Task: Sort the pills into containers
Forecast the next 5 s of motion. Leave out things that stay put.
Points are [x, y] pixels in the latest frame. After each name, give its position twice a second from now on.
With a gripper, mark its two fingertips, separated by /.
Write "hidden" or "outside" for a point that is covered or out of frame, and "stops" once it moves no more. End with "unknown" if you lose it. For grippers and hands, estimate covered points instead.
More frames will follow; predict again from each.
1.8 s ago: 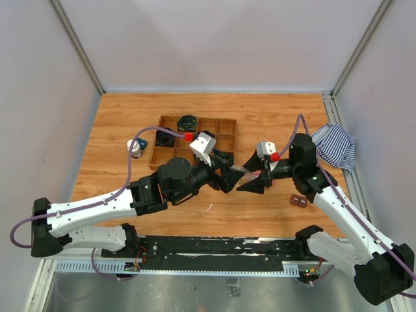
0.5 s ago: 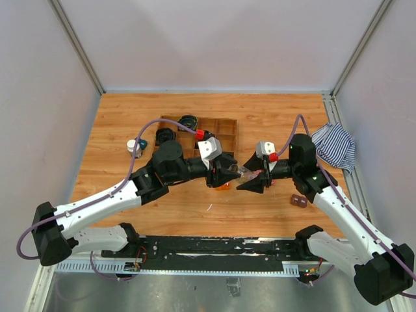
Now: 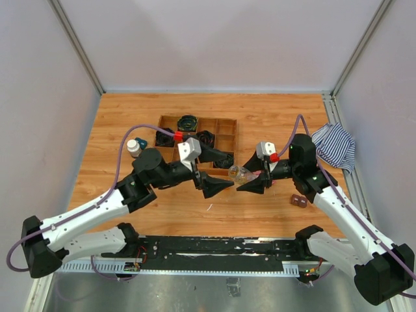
robot's left gripper: [226, 156]/[234, 182] [222, 167]/[233, 178] [227, 165]/[242, 175] [235, 169]/[242, 174] [237, 166]/[241, 175] [223, 155]/[232, 181] [225, 166]/[238, 179] [231, 165]/[245, 174] [238, 169]/[245, 176] [240, 164]/[249, 188] [215, 159]/[226, 174]

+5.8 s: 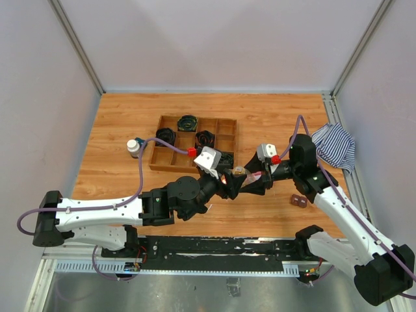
robot's left gripper: [230, 165]/[246, 173] [236, 168]/[245, 173] [237, 167]/[243, 175] [232, 159]/[242, 185] [216, 154]/[225, 174] [231, 162]/[249, 177] [232, 163]/[248, 175] [238, 167]/[246, 172] [239, 167]/[244, 175] [230, 155]/[237, 184] [219, 158]/[230, 174]

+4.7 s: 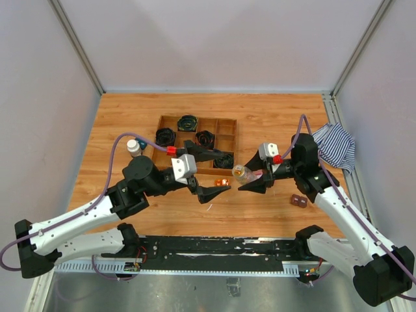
clear pill bottle: [244, 175] [244, 175] [244, 175] [244, 175] [244, 175] [222, 171] [179, 165] [151, 159] hidden [138, 167] [138, 167]
robot's left gripper: [223, 155]/[231, 185] [227, 162]/[241, 176] [233, 164]/[246, 174] [238, 166]/[246, 172] [238, 166]/[246, 173] [220, 164]/[228, 169] [168, 154]/[177, 154] [133, 158]/[141, 154] [126, 167]/[133, 162] [119, 167]/[135, 151] [157, 152]/[172, 152]
robot's right gripper: [238, 187]/[237, 172] [238, 187]/[237, 173] [238, 187]/[237, 173] [238, 187]/[237, 172] [239, 189]/[236, 171] [239, 193]/[236, 166] [239, 189]/[238, 163] [239, 188]/[238, 162] stops

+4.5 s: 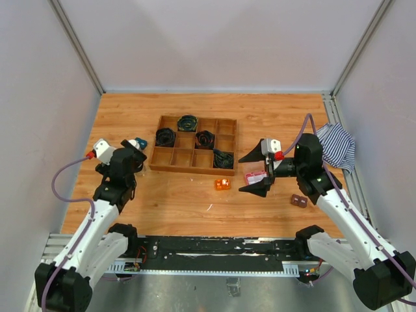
white pill bottle with blue band: [135, 149] [135, 149] [135, 149] [135, 149] [135, 149] [135, 149] [135, 149] [135, 149] [135, 149] [135, 149] [148, 154]
robot's left gripper: [119, 166]/[136, 150] [160, 152]/[174, 153] [202, 168]/[213, 184] [216, 170]/[229, 191] [212, 163]/[228, 184] [168, 135]/[188, 140] [130, 127]/[148, 120] [125, 142]/[143, 134] [122, 148]/[138, 141] [130, 150]/[140, 145] [125, 139]/[136, 135]
robot's right gripper: [239, 188]/[238, 161] [240, 186]/[240, 159] [247, 181]/[250, 155] [260, 179]/[266, 155] [263, 181]/[268, 158] [255, 182]/[260, 159] [251, 177]/[257, 155] [252, 177]/[259, 156] [252, 177]/[259, 156] stops

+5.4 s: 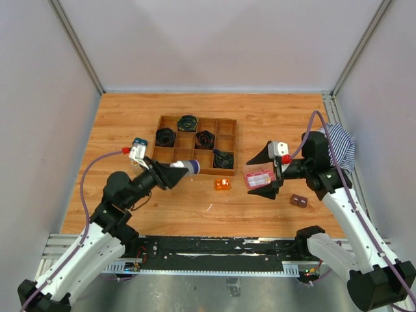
white pill bottle with blue band: [186, 168] [226, 185] [233, 180] [238, 180] [242, 180] [243, 182] [241, 187] stops
robot's left gripper: [181, 165]/[187, 167] [222, 181]/[230, 186] [227, 177]/[234, 181] [233, 178]/[240, 181] [239, 177]/[245, 180] [240, 179]/[246, 182] [222, 175]/[230, 193] [227, 179]/[230, 205] [235, 181]/[235, 197] [235, 179]/[235, 198] [236, 186]/[237, 196]
robot's right gripper: [248, 191]/[246, 164] [251, 199]/[248, 169] [250, 196]/[248, 167] [243, 198]/[241, 170] [238, 193]/[237, 172] [238, 191]/[238, 176] [239, 196]/[237, 181] [241, 200]/[238, 185] stops

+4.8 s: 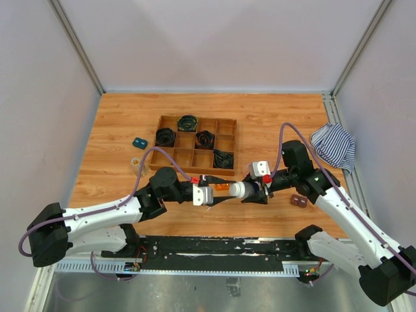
robot's left gripper: [236, 186]/[236, 196] [236, 181]/[239, 189] [235, 178]/[240, 181] [223, 170]/[234, 186] [227, 169]/[231, 199] [234, 171]/[236, 193] [235, 173]/[237, 191] [237, 180]/[237, 188] [236, 182]/[241, 186] [225, 178]/[236, 196] [221, 172]/[226, 201]

